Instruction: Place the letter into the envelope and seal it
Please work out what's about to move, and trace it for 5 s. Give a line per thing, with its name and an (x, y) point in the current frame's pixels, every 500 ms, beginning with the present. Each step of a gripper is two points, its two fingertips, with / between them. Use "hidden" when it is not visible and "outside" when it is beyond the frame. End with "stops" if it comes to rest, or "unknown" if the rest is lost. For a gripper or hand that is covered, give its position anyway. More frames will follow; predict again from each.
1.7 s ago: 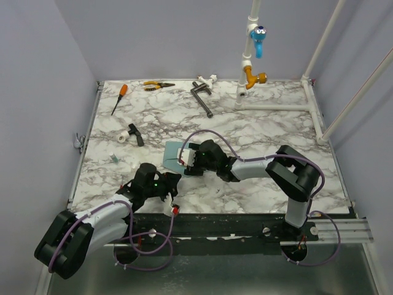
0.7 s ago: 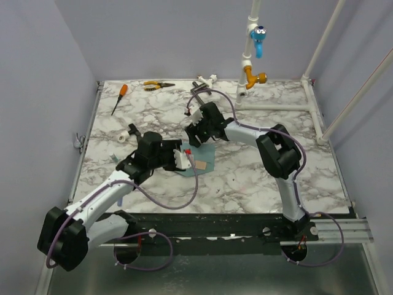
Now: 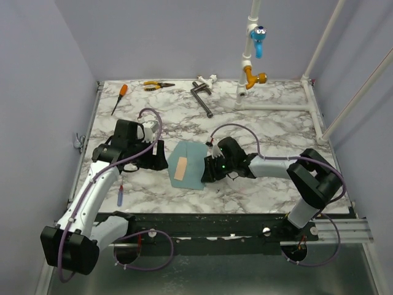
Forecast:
teal envelope: (188, 165) (188, 165) (187, 165) (188, 165) (190, 164) (189, 164) (190, 165) (192, 166) (196, 167) stops
robot's left gripper: (154, 163)/(168, 165) (159, 162)/(174, 158) (167, 162)/(180, 159) (175, 161)/(181, 160) (180, 159)/(180, 159) (180, 158)/(180, 158) (181, 158)/(181, 158) (179, 159)/(179, 159) (180, 159)/(180, 159) stops
robot's right gripper: (202, 180)/(207, 178) (198, 174)/(206, 172) (197, 168)/(207, 166) (198, 163)/(207, 163) (199, 163)/(207, 163) (195, 159)/(197, 158) (180, 156)/(181, 156) (186, 161)/(187, 161) (188, 160)/(189, 159) (185, 164)/(187, 163) (184, 165)/(186, 163)

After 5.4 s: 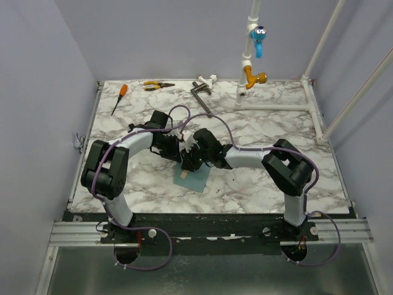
robot's left gripper: (181, 161)/(181, 161) (181, 160)/(181, 160) (180, 160)/(180, 160) (179, 160)/(179, 160) (179, 160)/(179, 160) (180, 159)/(180, 159) (163, 130)/(178, 136) (113, 131)/(134, 134) (100, 154)/(122, 156) (103, 152)/(116, 153) (109, 153)/(116, 154)
robot's right gripper: (181, 168)/(183, 165) (179, 170)/(180, 166) (184, 170)/(186, 166) (189, 171)/(190, 168) (194, 157)/(199, 154) (205, 160)/(212, 157) (206, 154)/(219, 150) (215, 151)/(233, 143) stops

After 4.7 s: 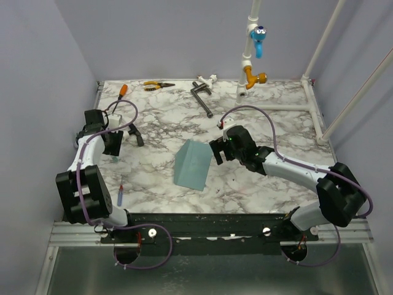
green and white glue stick: (114, 158) (114, 158) (121, 158) hidden hidden (169, 162) (174, 162) (177, 165) (176, 167) stops
robot's left gripper: (105, 151)/(117, 153) (112, 155)/(117, 156) (120, 157)/(122, 157) (151, 147)/(153, 149) (160, 159)/(162, 162) (166, 157)/(167, 160) (151, 141)/(162, 168) (166, 157)/(167, 183) (170, 158)/(169, 176) (171, 165)/(171, 173) (172, 170)/(172, 171)
robot's right gripper: (215, 154)/(233, 144) (216, 153)/(234, 144) (215, 153)/(233, 143) (186, 163)/(195, 143) (162, 168)/(167, 145) (159, 167)/(159, 164) (170, 167)/(170, 163) (173, 169)/(173, 164) (172, 170)/(172, 166) stops

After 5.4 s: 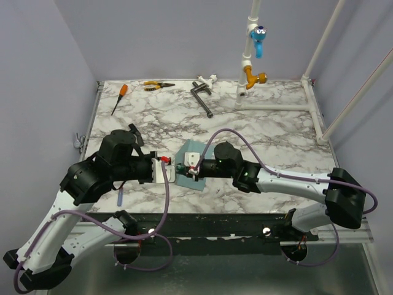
green and white glue stick: (179, 168) (183, 165) (190, 156) (193, 155) (193, 155) (190, 147) (185, 135) (176, 142) (169, 148) (163, 153) (161, 154)
robot's left gripper: (169, 167)/(169, 169) (149, 150)/(149, 151) (125, 148)/(125, 149) (118, 153)/(119, 154) (116, 153)/(118, 154) (110, 147)/(125, 158) (119, 121)/(137, 138) (152, 146)/(164, 174) (159, 141)/(166, 159) (164, 145)/(168, 157) (165, 145)/(169, 156)
robot's right gripper: (176, 169)/(176, 165) (183, 169)/(184, 165) (188, 162)/(190, 158) (190, 161)/(192, 157) (191, 161)/(192, 157) (191, 161)/(192, 157) (179, 147)/(180, 143) (167, 149)/(168, 144) (155, 157)/(156, 151) (151, 159)/(151, 153) (149, 162)/(149, 156)

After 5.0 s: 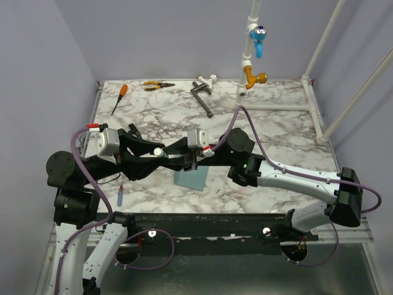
green and white glue stick: (161, 154) (159, 156) (157, 159) (156, 160) (157, 161) (158, 172) (158, 186) (154, 168) (149, 150) (148, 146) (147, 144)
robot's left gripper: (165, 145)/(169, 156) (166, 151)/(166, 153) (165, 155)/(165, 158) (163, 157)/(164, 160) (164, 157)/(164, 159) (164, 176)/(165, 179) (166, 187)/(166, 190) (158, 161)/(159, 164) (154, 143)/(155, 145) stops
robot's right gripper: (150, 162)/(150, 156) (149, 163)/(148, 157) (161, 175)/(161, 152) (159, 172)/(159, 154) (156, 172)/(155, 157) (156, 186)/(154, 182) (161, 197)/(156, 192) (160, 172)/(162, 152) (151, 164)/(165, 140) (149, 158)/(163, 141) (149, 156)/(159, 144)

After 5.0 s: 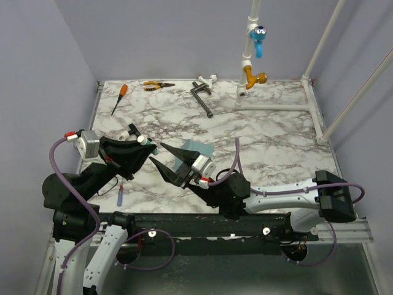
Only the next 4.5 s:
green and white glue stick: (147, 144) (147, 144) (149, 150) (154, 169) (160, 180) (155, 166) (148, 149) (145, 143) (145, 144) (146, 147)
robot's left gripper: (153, 140)/(154, 142) (153, 140)/(154, 142) (154, 141)/(156, 143) (162, 167)/(163, 170) (166, 178)/(166, 181) (162, 163)/(163, 166) (150, 140)/(152, 141) (150, 139)/(151, 141) (150, 139)/(151, 140) (157, 152)/(158, 154)
robot's right gripper: (149, 157)/(159, 144) (146, 154)/(154, 144) (150, 150)/(151, 149) (155, 172)/(155, 170) (161, 185)/(160, 183) (164, 172)/(162, 153) (149, 165)/(160, 146) (149, 152)/(158, 139) (150, 149)/(150, 148) (155, 160)/(155, 159)

